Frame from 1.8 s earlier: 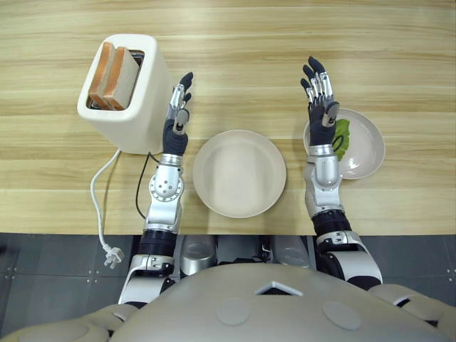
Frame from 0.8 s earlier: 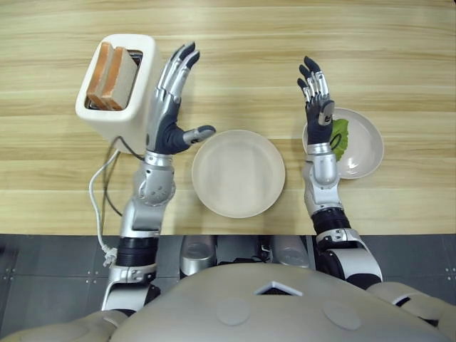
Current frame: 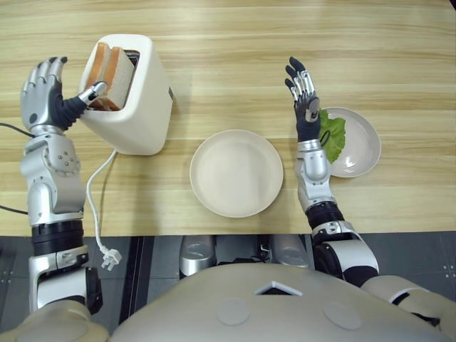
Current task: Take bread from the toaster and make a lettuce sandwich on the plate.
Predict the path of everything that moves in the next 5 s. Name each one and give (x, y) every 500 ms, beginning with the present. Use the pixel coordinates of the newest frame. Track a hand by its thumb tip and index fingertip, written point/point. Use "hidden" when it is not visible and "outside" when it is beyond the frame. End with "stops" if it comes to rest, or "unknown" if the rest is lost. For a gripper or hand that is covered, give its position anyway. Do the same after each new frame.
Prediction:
slice of white bread: (104, 81) (101, 81) (98, 81) (96, 80) (95, 77) (91, 67) (116, 52) (157, 60) (219, 150) (235, 169) (237, 169)
green lettuce leaf: (328, 138) (328, 138) (328, 138) (328, 138) (329, 138) (329, 139) (330, 140) (329, 140) (324, 136) (324, 136) (324, 130)
left robot hand: (105, 85)/(66, 58) (101, 86)/(63, 64) (97, 89)/(59, 69) (92, 86)/(68, 70) (86, 76)/(79, 65) (83, 64)/(76, 52) (104, 36)/(91, 27) (141, 34)/(128, 27) (211, 131)/(215, 124) (227, 146)/(231, 140) (222, 134)/(220, 122)
right robot hand: (316, 100)/(291, 58) (312, 106)/(288, 60) (308, 112)/(284, 62) (305, 116)/(280, 63) (303, 118)/(278, 64) (299, 121)/(274, 65) (311, 120)/(299, 51) (324, 124)/(328, 48) (326, 144)/(337, 98) (320, 143)/(328, 110) (326, 142)/(328, 121)

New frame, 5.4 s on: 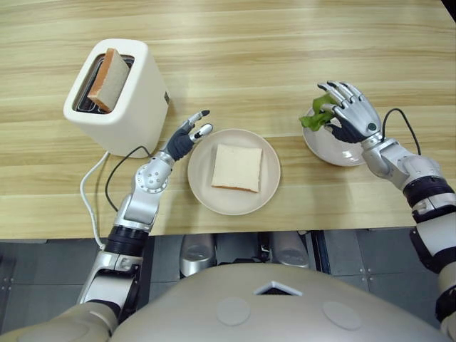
green lettuce leaf: (320, 113) (248, 135) (233, 153) (213, 186) (203, 203) stops
left robot hand: (212, 127)/(209, 112) (156, 72)/(152, 28) (116, 74)/(86, 37) (101, 78)/(61, 47) (113, 88)/(75, 61) (122, 93)/(86, 68) (125, 93)/(89, 70) (126, 93)/(91, 69) (128, 92)/(92, 68) stops
right robot hand: (324, 126)/(322, 108) (264, 145)/(249, 132) (243, 172)/(226, 145) (245, 176)/(223, 130) (247, 184)/(221, 133) (240, 194)/(217, 154) (234, 196)/(219, 171) (230, 196)/(216, 176) (226, 195)/(213, 178) (222, 195)/(210, 179) (220, 191)/(211, 181)

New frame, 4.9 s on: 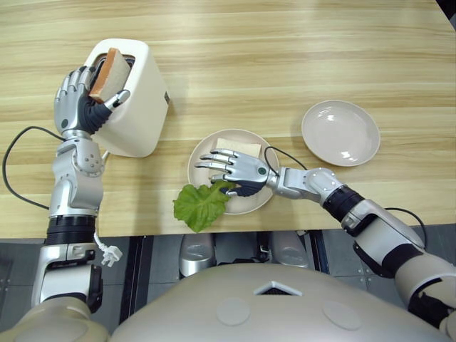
slice of white bread: (112, 81) (112, 81) (113, 81) (114, 82) (115, 82) (115, 82) (114, 82) (112, 80) (108, 73) (120, 30) (213, 80)
green lettuce leaf: (202, 205) (202, 206) (202, 207) (207, 207) (219, 191) (229, 167) (231, 154) (234, 151) stops
left robot hand: (129, 92)/(95, 68) (129, 92)/(95, 68) (130, 92)/(96, 68) (131, 92)/(97, 68) (131, 92)/(97, 68) (132, 92)/(97, 68) (131, 92)/(96, 68) (126, 89)/(94, 66) (110, 77)/(90, 63) (105, 23)/(85, 10) (202, 65)/(193, 50)
right robot hand: (220, 190)/(211, 180) (221, 196)/(211, 185) (224, 200)/(213, 186) (227, 192)/(216, 182) (236, 174)/(226, 165) (246, 151)/(239, 141) (251, 146)/(244, 131) (254, 162)/(243, 128) (257, 162)/(242, 116) (265, 158)/(250, 102) (284, 180)/(259, 102)

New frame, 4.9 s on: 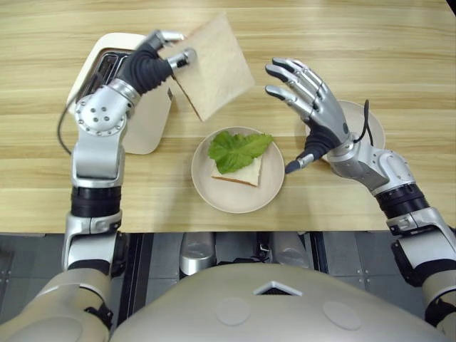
slice of white bread: (237, 162) (237, 162) (237, 162) (237, 162) (237, 162) (234, 167) (236, 134) (252, 120) (252, 120) (252, 120) (256, 100)
slice of white bread: (207, 67) (237, 133) (234, 147) (237, 150) (234, 150) (233, 153) (238, 120) (254, 106) (255, 107) (256, 108) (260, 89)
green lettuce leaf: (237, 150) (235, 151) (235, 151) (236, 152) (234, 152) (233, 155) (239, 122) (256, 109) (256, 110) (257, 110) (261, 92)
large beige plate: (238, 170) (237, 170) (237, 170) (237, 170) (237, 170) (234, 174) (236, 138) (249, 123) (250, 123) (251, 124) (254, 103)
left robot hand: (195, 53)/(184, 37) (232, 113)/(232, 104) (235, 131)/(234, 121) (236, 133)/(236, 124) (233, 135)/(232, 125) (208, 9)/(182, 0) (216, 19)/(185, 0) (193, 57)/(181, 28) (213, 104)/(206, 84) (233, 151)/(231, 140) (231, 143)/(232, 133)
right robot hand: (286, 171)/(266, 88) (275, 215)/(231, 157) (266, 222)/(224, 174) (260, 217)/(223, 175) (254, 214)/(221, 174) (251, 213)/(219, 177) (237, 172)/(220, 137) (254, 157)/(238, 110) (261, 163)/(250, 131) (268, 169)/(263, 152) (263, 142)/(258, 130)

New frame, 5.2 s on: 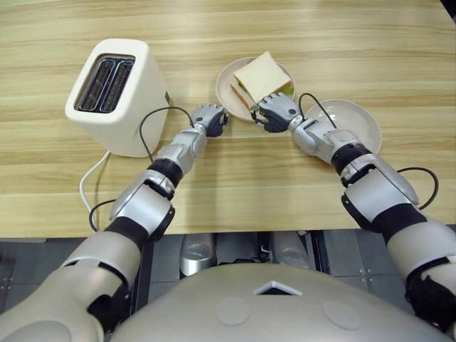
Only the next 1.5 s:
left robot hand: (225, 125)/(226, 113) (227, 100)/(218, 70) (181, 102)/(193, 63) (182, 109)/(187, 59)
right robot hand: (258, 123)/(252, 110) (280, 121)/(268, 76) (333, 114)/(313, 51) (352, 104)/(326, 39)

